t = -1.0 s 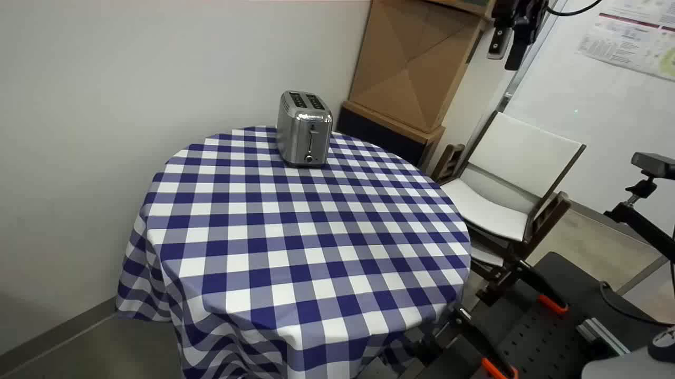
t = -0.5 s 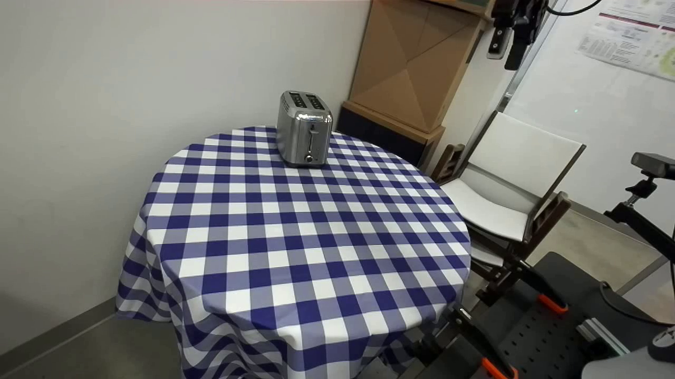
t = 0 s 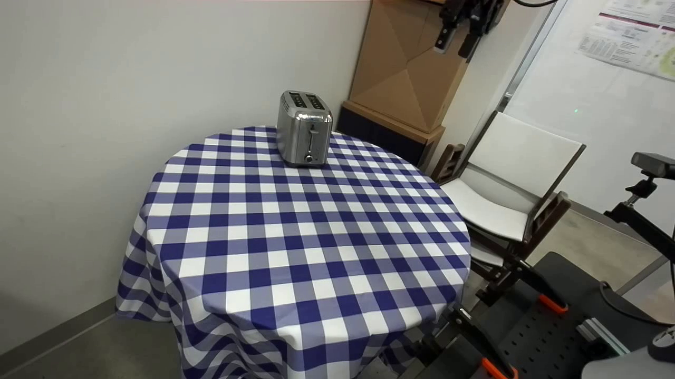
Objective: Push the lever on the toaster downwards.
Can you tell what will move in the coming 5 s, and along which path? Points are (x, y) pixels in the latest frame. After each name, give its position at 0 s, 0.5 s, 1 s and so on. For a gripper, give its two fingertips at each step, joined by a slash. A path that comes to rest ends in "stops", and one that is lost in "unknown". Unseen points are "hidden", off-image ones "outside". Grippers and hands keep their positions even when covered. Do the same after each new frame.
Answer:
gripper: (461, 56)/(438, 53) (411, 73)/(383, 73) (380, 92)/(352, 92) (359, 94)/(337, 94) (335, 98)/(329, 98) (324, 107)/(324, 107) (321, 123)/(320, 123) (320, 137)/(320, 137) (318, 141)/(318, 141) (319, 139)/(318, 139) (317, 130)/(317, 130)

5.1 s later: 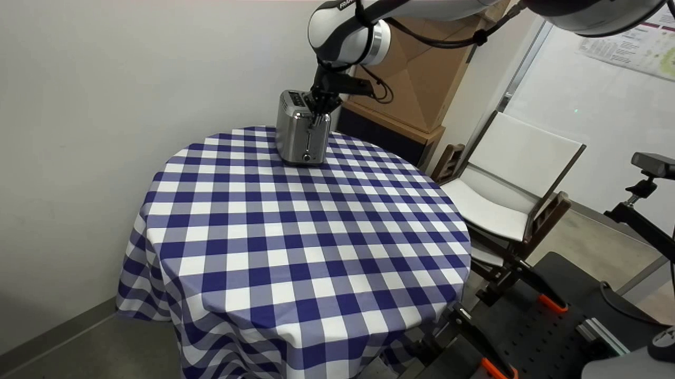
toaster lever: (311, 131) (311, 131) (310, 133) (308, 146) stops
gripper: (316, 125)/(316, 125) (312, 120)/(312, 120) (312, 130)/(312, 130) (313, 149)/(312, 149) (314, 151)/(314, 151) (331, 145)/(331, 145) (345, 125)/(344, 125) (357, 117)/(357, 117) (382, 115)/(380, 115) (439, 121)/(421, 121) (468, 104)/(441, 102)

